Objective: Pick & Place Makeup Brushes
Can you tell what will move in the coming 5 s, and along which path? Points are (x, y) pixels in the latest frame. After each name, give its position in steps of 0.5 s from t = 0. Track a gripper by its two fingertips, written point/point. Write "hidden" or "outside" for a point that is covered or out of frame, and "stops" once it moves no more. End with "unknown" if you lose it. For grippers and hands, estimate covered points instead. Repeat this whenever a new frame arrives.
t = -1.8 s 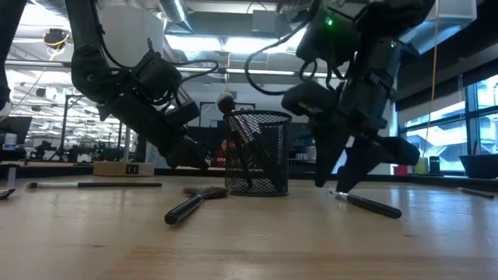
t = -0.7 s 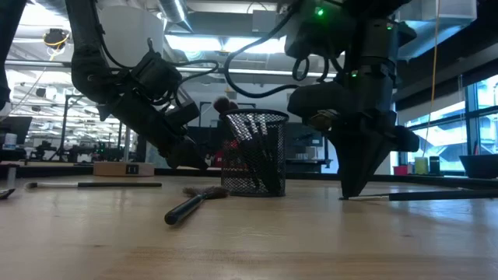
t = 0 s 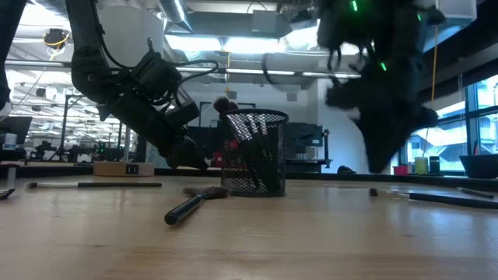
black makeup brush with silver ferrule: (437, 198) (435, 200) (435, 201) (423, 201) (420, 201) (420, 201) (420, 201) (420, 201) (421, 202) (421, 203) (394, 177)
robot's right gripper: (374, 173)/(379, 173) (364, 188)/(378, 192) (371, 192)/(378, 196) (350, 180)/(354, 188) (340, 181)/(343, 184) (333, 180)/(336, 182) (332, 172)/(335, 173) (331, 159)/(333, 162) (409, 174)/(382, 173) (421, 218)/(399, 212) (369, 192)/(368, 192)

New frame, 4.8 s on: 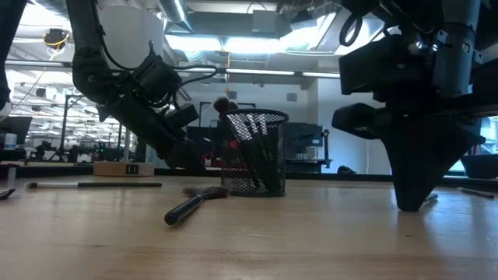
black makeup brush with silver ferrule: (421, 203) (353, 138) (285, 72) (267, 90) (262, 128) (258, 151) stops
slim black makeup brush: (475, 193) (475, 193) (475, 193) (475, 193) (475, 193) (475, 193) (475, 193) (475, 193) (474, 192) (413, 168) (359, 154)
robot's right gripper: (400, 213)/(398, 213) (300, 80)/(300, 80) outside (256, 18)/(256, 18) (249, 56)/(251, 62) (321, 113)/(330, 118) (426, 158)/(438, 155) (450, 188)/(464, 184) (454, 197)/(457, 197) (398, 171)/(399, 171) (283, 37)/(283, 37)

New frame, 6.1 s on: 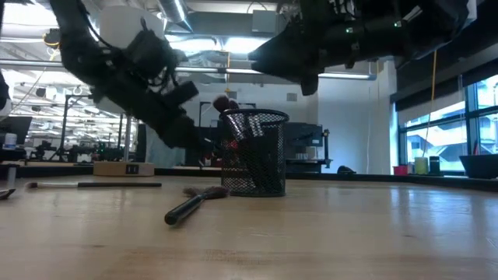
slim black makeup brush: (250, 132) (244, 143) stops
long eyeshadow brush: (94, 185) (94, 185) (94, 185) (94, 185) (94, 185) (128, 143) (166, 95) (192, 69) (208, 66) (217, 81) (230, 104)
robot's left gripper: (208, 149)/(210, 151) (154, 142)/(154, 139) (43, 152)/(42, 149) (38, 169)/(33, 170) (33, 186)/(24, 189) (39, 173)/(39, 173) (127, 95)/(127, 95) (153, 60)/(153, 60) (185, 50)/(185, 50) (196, 51)/(196, 51) (219, 46)/(219, 46)
robot's right gripper: (249, 56)/(253, 66) (273, 48)/(281, 52) (268, 98)/(274, 103) (269, 108)/(274, 112) (268, 107)/(272, 111) (268, 107)/(272, 111) (268, 107)/(272, 111) (269, 110)/(273, 114) (281, 124)/(288, 123) (286, 125)/(293, 123) (286, 125)/(294, 123)

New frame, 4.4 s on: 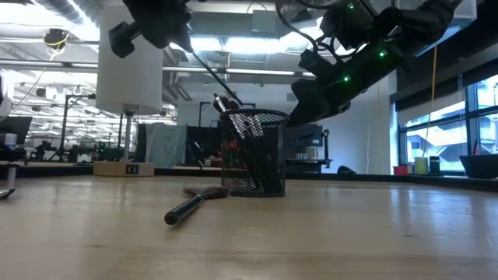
long eyeshadow brush: (215, 76) (228, 99) (241, 122) (254, 145) (258, 145) stops
black and silver makeup brush: (5, 194) (5, 194) (5, 194) (5, 194) (5, 194) (5, 194) (6, 194) (7, 194) (8, 194) (2, 187) (172, 81)
robot's left gripper: (192, 49)/(192, 49) (219, 45)/(219, 46) (218, 53)/(218, 53) (221, 55)/(216, 59) (201, 71)/(196, 76) (84, 109)/(75, 105) (44, 156)/(10, 151) (43, 182)/outside (9, 209)/outside (3, 192)/(2, 192) (176, 74)/(176, 74)

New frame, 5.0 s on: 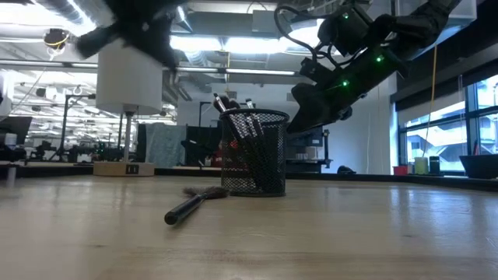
black and silver makeup brush: (172, 81) (206, 83) (240, 85) (241, 89) (254, 149) stops
robot's left gripper: (176, 74)/(176, 74) (220, 64)/(220, 65) (230, 58)/(229, 59) (233, 64)/(231, 67) (233, 60)/(228, 68) (185, 89)/(185, 87) outside outside outside outside (47, 160)/(47, 160)
robot's right gripper: (288, 131)/(296, 130) (290, 133)/(297, 132) (292, 135)/(299, 134) (292, 135)/(299, 134) (292, 136)/(299, 134) (294, 138)/(302, 138) (301, 144)/(310, 144) (298, 146)/(305, 146) (297, 147)/(304, 147) stops

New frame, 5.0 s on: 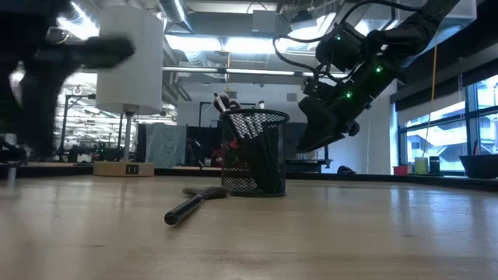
thin black makeup brush: (17, 163) (183, 66) (225, 89) (259, 116) (258, 152) (259, 152) (263, 152) stops
large fan makeup brush: (193, 204) (193, 204) (193, 204) (193, 204) (193, 204) (193, 204) (192, 204) (189, 206) (186, 207) (184, 211) (184, 221)
robot's left gripper: (47, 160)/(47, 160) (205, 32)/(205, 32) (250, 32)/(250, 32) (266, 65)/(267, 64) (253, 43)/(263, 37) (230, 88)/(240, 82) (215, 151)/(228, 146) (226, 188)/(241, 180) (218, 198)/(233, 192) (208, 196)/(212, 194) (199, 153)/(201, 144)
robot's right gripper: (299, 150)/(306, 150) (299, 150)/(306, 150) (300, 150)/(307, 150) (300, 151)/(307, 151) (304, 154)/(312, 154) (309, 152)/(317, 151) (311, 156)/(319, 155) stops

